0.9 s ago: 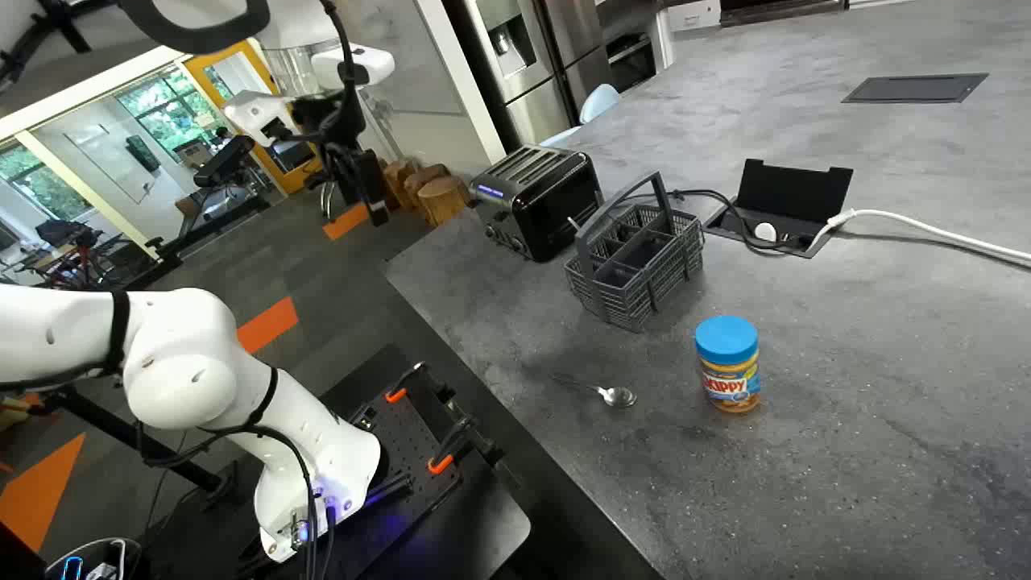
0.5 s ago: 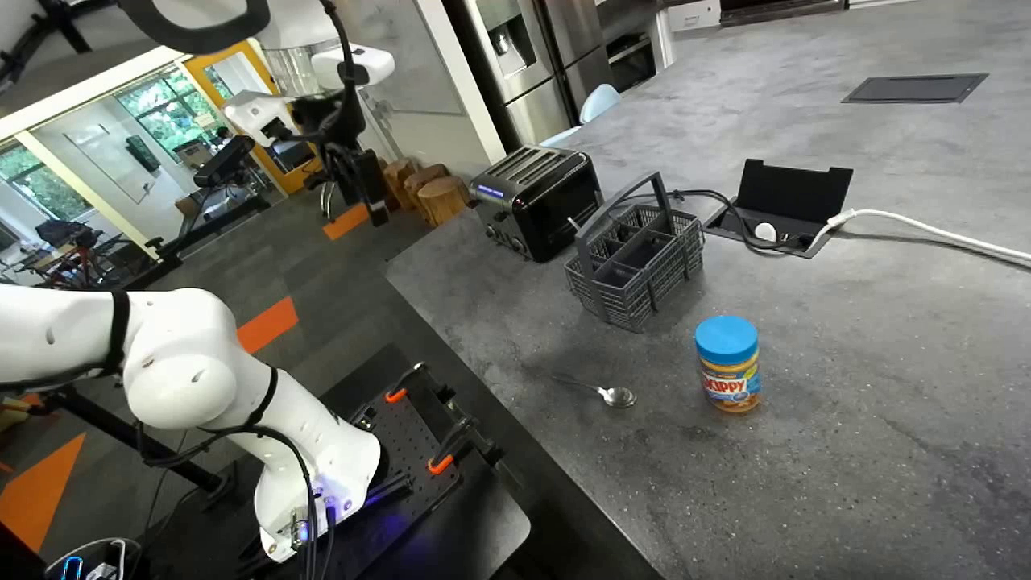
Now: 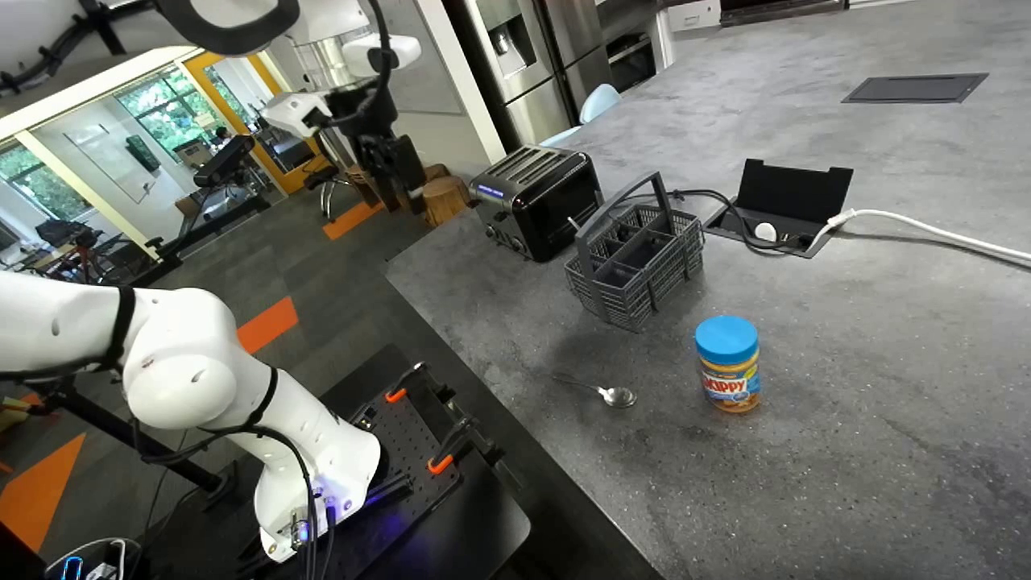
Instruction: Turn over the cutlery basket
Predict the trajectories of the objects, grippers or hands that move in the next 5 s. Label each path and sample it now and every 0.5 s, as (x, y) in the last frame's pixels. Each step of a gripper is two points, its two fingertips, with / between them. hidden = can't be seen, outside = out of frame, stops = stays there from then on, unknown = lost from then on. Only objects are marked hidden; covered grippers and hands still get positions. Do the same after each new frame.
grey plastic cutlery basket: (635, 263) (635, 263) (635, 263) (635, 263) (635, 263) (635, 263) (635, 263) (637, 264) (636, 254) (633, 234) (631, 222)
gripper: (423, 209)/(394, 197) (530, 170)/(494, 170) (597, 171)/(558, 170) (604, 168)/(565, 168) (626, 168)/(586, 173) (636, 190)/(597, 190) (638, 205)/(600, 202) (632, 213)/(614, 211) (626, 215)/(621, 215) (625, 194)/(620, 195) (617, 161)/(611, 163)

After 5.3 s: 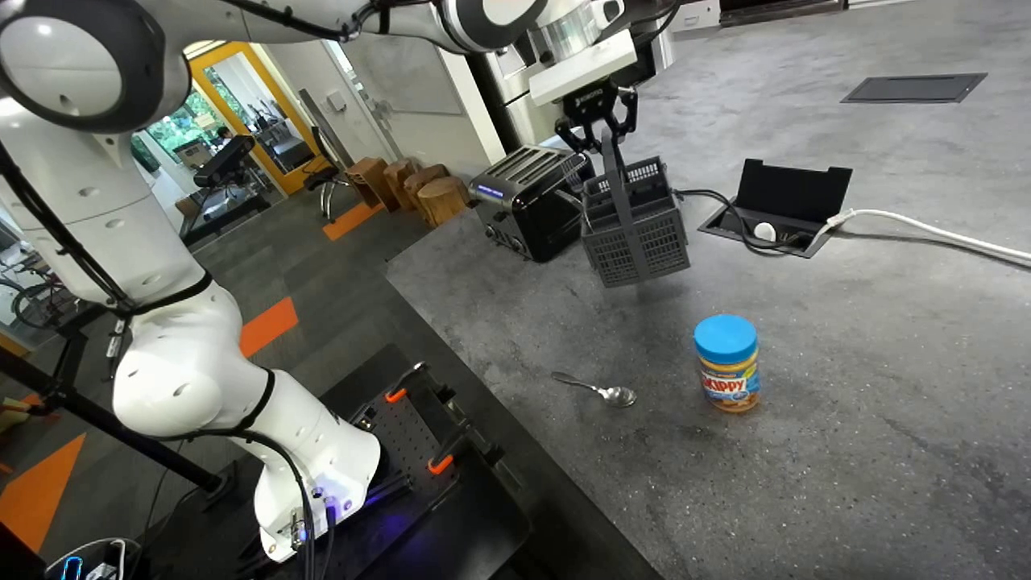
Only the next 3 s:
grey plastic cutlery basket: (631, 221) (650, 224) (652, 232) (665, 240) (675, 250) (685, 261) (693, 269)
gripper: (617, 157)/(611, 160) (631, 162)/(626, 165) (638, 173)/(634, 177) (651, 184)/(646, 187) (674, 191)/(669, 194) (680, 206)/(675, 209) (682, 211)/(676, 215)

